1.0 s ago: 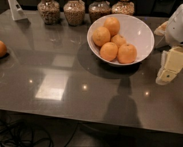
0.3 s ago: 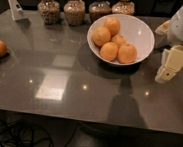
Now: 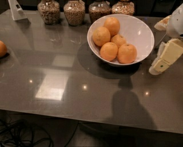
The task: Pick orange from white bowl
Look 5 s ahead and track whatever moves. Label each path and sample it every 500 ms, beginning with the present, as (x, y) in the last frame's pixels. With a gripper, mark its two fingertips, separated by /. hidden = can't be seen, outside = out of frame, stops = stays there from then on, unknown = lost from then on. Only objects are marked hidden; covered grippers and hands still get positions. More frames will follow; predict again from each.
robot gripper: (153, 72)/(156, 27) (139, 58)/(149, 26) (125, 48)/(138, 36) (123, 49)/(134, 38) (120, 54)/(130, 42) (119, 57)/(128, 45) (118, 60)/(127, 48) (118, 62)/(126, 50) (118, 62)/(125, 51) (118, 61)/(125, 50) (119, 58)/(126, 48)

